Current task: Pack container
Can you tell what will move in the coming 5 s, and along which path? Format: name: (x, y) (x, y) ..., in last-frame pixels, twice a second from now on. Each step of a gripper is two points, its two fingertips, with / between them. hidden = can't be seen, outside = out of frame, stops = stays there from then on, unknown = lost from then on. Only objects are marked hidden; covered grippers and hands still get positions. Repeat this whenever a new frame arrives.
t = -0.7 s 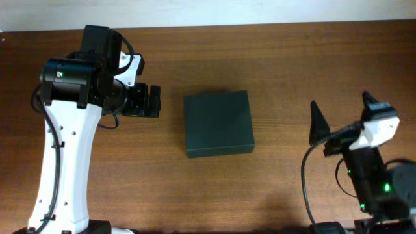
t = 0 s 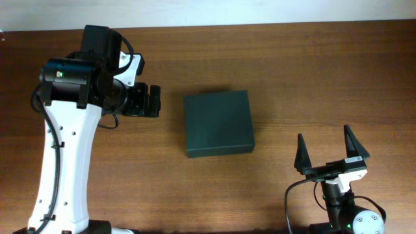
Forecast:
robot's left gripper: (123, 106)/(160, 107) (123, 106)/(160, 107) (123, 106)/(160, 107) (123, 106)/(160, 107) (123, 106)/(160, 107) (123, 106)/(160, 107) (143, 59)/(179, 67) (161, 91)/(193, 106) (129, 113)/(164, 124) (120, 125)/(156, 134) (116, 130)/(154, 139)
robot's right gripper: (301, 134)/(342, 126) (296, 135)/(335, 127) (286, 142)/(321, 134) (285, 145)/(318, 137) stops

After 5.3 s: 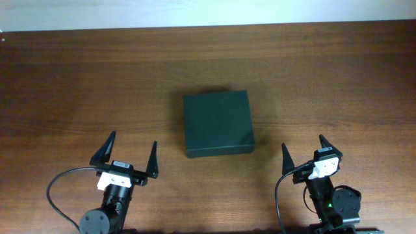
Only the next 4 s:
robot's left gripper: (115, 132)/(154, 141) (116, 134)/(154, 144) (122, 141)/(157, 148) (111, 145)/(146, 146) stops

